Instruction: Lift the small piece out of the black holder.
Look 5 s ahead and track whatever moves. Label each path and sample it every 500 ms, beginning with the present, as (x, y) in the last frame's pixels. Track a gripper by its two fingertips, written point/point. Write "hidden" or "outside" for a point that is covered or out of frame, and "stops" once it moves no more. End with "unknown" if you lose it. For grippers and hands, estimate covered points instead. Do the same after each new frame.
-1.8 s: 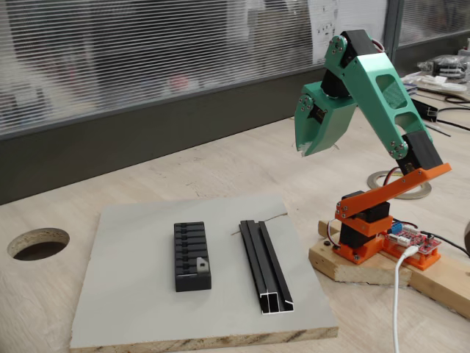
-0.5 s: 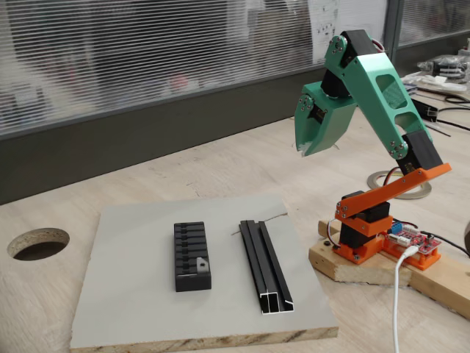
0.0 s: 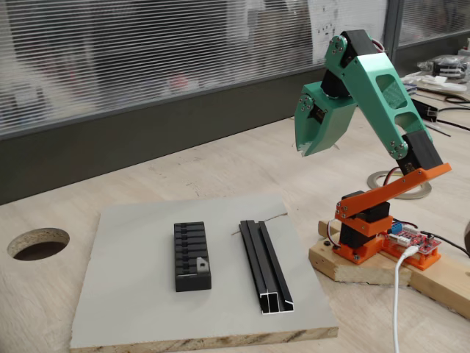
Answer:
gripper: (318, 154)/(319, 155) (318, 154)/(319, 155) (319, 155)/(320, 156) (314, 157)/(315, 158) (300, 168)/(300, 169) (290, 197)/(290, 198) (255, 240)/(255, 241) (248, 251)/(248, 252) (233, 251)/(230, 263) (232, 268)/(229, 281) (232, 268)/(229, 281)

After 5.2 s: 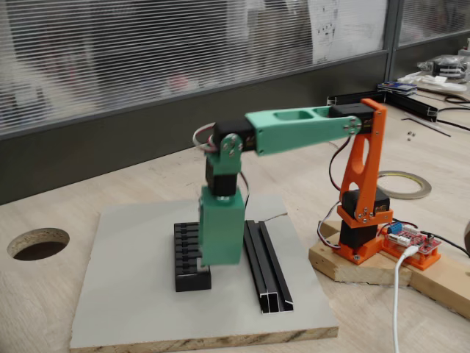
small metal bracket: (199, 268) (198, 267) (197, 265) (197, 265) (197, 265) (197, 265) (197, 265) (197, 265) (194, 262) (184, 242) (181, 221)
gripper: (233, 271)/(230, 284) (230, 281)/(228, 295) (228, 274)/(225, 288) (227, 273)/(225, 287) (227, 273)/(225, 286) (229, 274)/(227, 288) (229, 273)/(228, 275) (229, 273)/(228, 275) (227, 270)/(227, 272) (218, 246)/(217, 247) (214, 229)/(214, 231)

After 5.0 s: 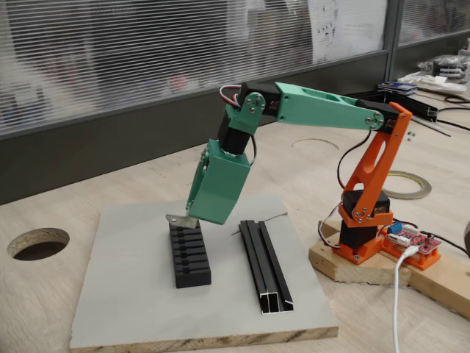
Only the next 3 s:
small metal bracket: (181, 221) (183, 199) (189, 158) (187, 129) (186, 118) stops
gripper: (214, 229)/(214, 231) (213, 211)/(212, 212) (217, 178)/(216, 179) (210, 145)/(209, 145) stops

